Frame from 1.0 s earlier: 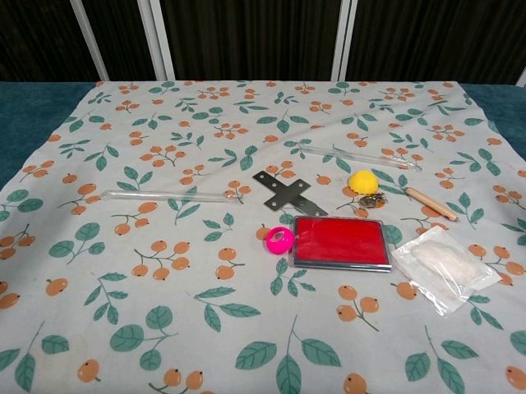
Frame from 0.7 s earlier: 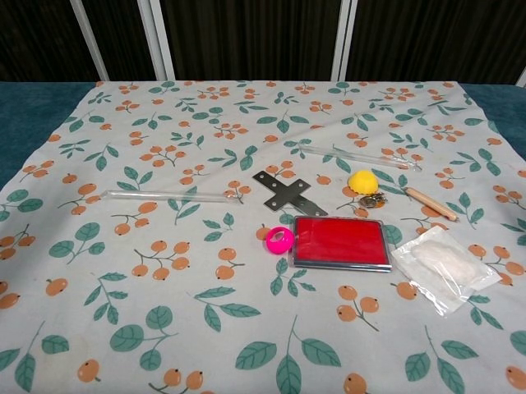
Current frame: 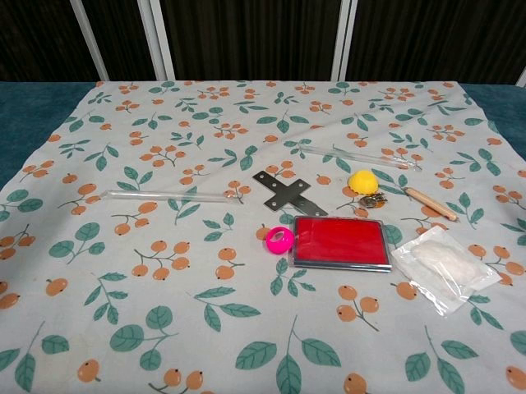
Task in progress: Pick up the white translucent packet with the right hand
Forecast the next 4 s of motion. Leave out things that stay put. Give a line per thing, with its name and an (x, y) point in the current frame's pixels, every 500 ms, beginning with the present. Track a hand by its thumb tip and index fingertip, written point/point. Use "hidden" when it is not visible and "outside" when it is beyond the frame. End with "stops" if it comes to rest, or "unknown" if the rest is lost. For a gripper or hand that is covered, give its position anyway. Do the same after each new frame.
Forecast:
white translucent packet: (445, 268) (445, 268) (445, 268) (445, 268) (444, 269) (442, 270) (436, 261) (427, 227) (418, 187)
right robot hand: outside outside (524, 295)/(469, 219) (507, 298)/(442, 223) (482, 296)/(419, 228) (472, 287)/(415, 236) (460, 273)/(428, 246) (444, 237)/(429, 214) (427, 199)/(422, 176)

